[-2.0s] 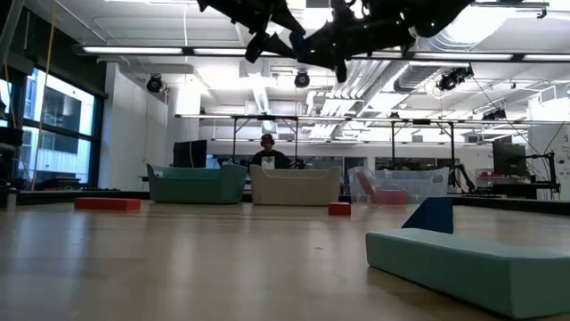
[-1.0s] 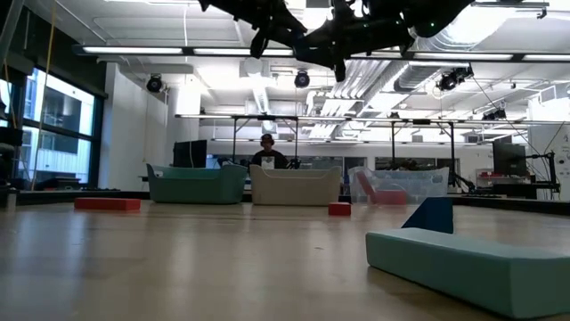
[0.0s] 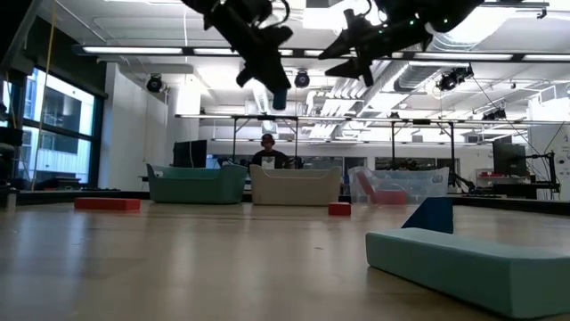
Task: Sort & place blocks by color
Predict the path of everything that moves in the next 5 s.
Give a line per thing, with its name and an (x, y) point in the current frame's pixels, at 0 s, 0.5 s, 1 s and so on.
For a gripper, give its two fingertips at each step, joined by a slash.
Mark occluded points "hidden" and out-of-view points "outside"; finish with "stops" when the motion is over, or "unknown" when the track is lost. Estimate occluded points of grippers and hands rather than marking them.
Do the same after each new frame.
small blue block: (280, 97) (282, 130) (285, 163) (286, 180) stops
robot's left gripper: (288, 89)/(288, 89) (297, 137)/(297, 137) (295, 172)/(295, 171) (288, 181)/(292, 180) (285, 173)/(293, 171) (280, 113)/(287, 109) (265, 54)/(271, 47) (245, 54)/(249, 46) (250, 43)/(252, 34) (245, 36)/(244, 25) (246, 35)/(245, 24)
robot's right gripper: (318, 58)/(324, 72) (326, 60)/(332, 74) (327, 66)/(334, 79) (327, 66)/(335, 80) (326, 64)/(332, 78) (330, 25)/(333, 44) (332, 3)/(336, 28) (334, 16)/(346, 42) (353, 1)/(370, 33) (406, 34)/(440, 63) (530, 63)/outside

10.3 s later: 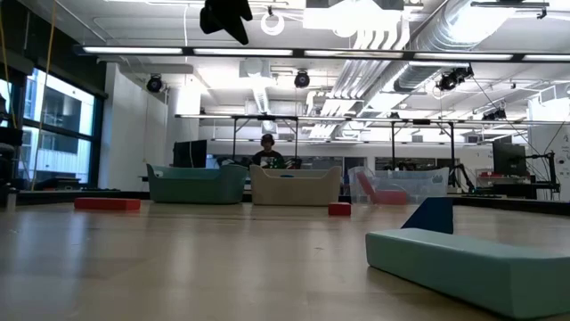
small green block: hidden hidden hidden (504, 87) (419, 85) (348, 75) (322, 69) (311, 67) (313, 77) (309, 78) (307, 71)
robot's left gripper: (247, 35)/(250, 22) (247, 35)/(250, 22) (248, 34)/(249, 22) (249, 33)/(247, 23) (249, 34)/(248, 23) (260, 28)/(263, 15) (265, 39)/(273, 26) (288, 62)/(298, 50) (298, 71)/(308, 60) stops
robot's right gripper: outside outside outside (550, 95)/(551, 107) (413, 92)/(420, 103) (342, 83)/(347, 92) (310, 69)/(314, 74) (307, 73)/(311, 77) (313, 83)/(316, 86) (305, 86)/(309, 89) (301, 78)/(305, 82)

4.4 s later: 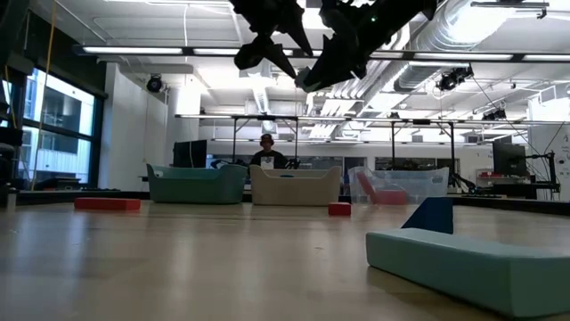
small green block: (309, 79) (307, 72) (306, 65) (304, 59) (304, 60) (305, 61) (305, 61) (303, 62) (281, 75) (249, 96) (238, 117)
robot's left gripper: (299, 69)/(310, 57) (298, 71)/(309, 59) (298, 70)/(309, 58) (300, 68)/(311, 56) (305, 65)/(310, 59) (311, 59)/(312, 57) (312, 57)/(313, 55) (309, 59)/(310, 58) (285, 81)/(286, 80) (251, 102)/(253, 101) (234, 117)/(236, 117)
robot's right gripper: (306, 86)/(310, 89) (302, 80)/(305, 83) (303, 70)/(307, 74) (298, 61)/(302, 65) (299, 62)/(303, 67) (300, 64)/(304, 68) (301, 64)/(306, 68) (300, 62)/(309, 69) (306, 70)/(314, 76) (306, 71)/(317, 80) (309, 77)/(322, 85)

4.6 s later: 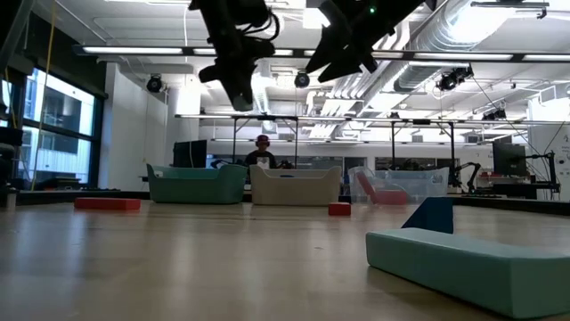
small green block: (242, 100) (237, 122) (232, 143) (228, 160) (228, 160) (227, 160) hidden hidden hidden hidden hidden
robot's left gripper: (247, 104)/(248, 104) (235, 125)/(236, 125) (234, 146)/(235, 145) (233, 158)/(235, 158) (231, 158)/(233, 158) (229, 158)/(234, 158) (228, 158)/(235, 158) (229, 155)/(238, 155) (231, 124)/(238, 122) (224, 70)/(230, 67) (208, 50)/(213, 46)
robot's right gripper: (306, 73)/(318, 81) (310, 78)/(322, 86) (311, 79)/(323, 86) (309, 78)/(321, 86) (311, 81)/(322, 87) (311, 81)/(323, 87) (311, 81)/(323, 88) (309, 78)/(322, 91) (307, 70)/(320, 91) (295, 23)/(306, 48) (305, 15)/(318, 44)

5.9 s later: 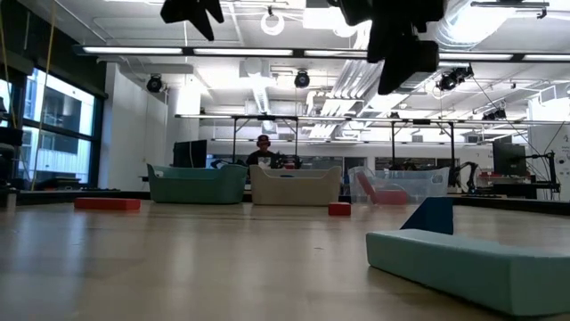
blue triangular block: (431, 218) (431, 218) (431, 218) (430, 218) (427, 218) (423, 218) (391, 202) (353, 182) (314, 163) (300, 144) (291, 126)
robot's left gripper: (216, 33)/(221, 24) (218, 17)/(222, 6) (217, 13)/(222, 2) (217, 14)/(222, 3) (217, 14)/(222, 3) (217, 14)/(222, 3) (217, 15)/(222, 4) (218, 15)/(222, 5) (216, 19)/(219, 10) stops
robot's right gripper: (373, 66)/(383, 95) (460, 91)/(412, 114) (482, 201)/(424, 192) (456, 222)/(411, 208) (450, 229)/(417, 219) (446, 236)/(426, 230) (436, 226)/(431, 224) (356, 165)/(356, 165) (321, 153)/(321, 153) (292, 133)/(292, 133) (298, 123)/(298, 123)

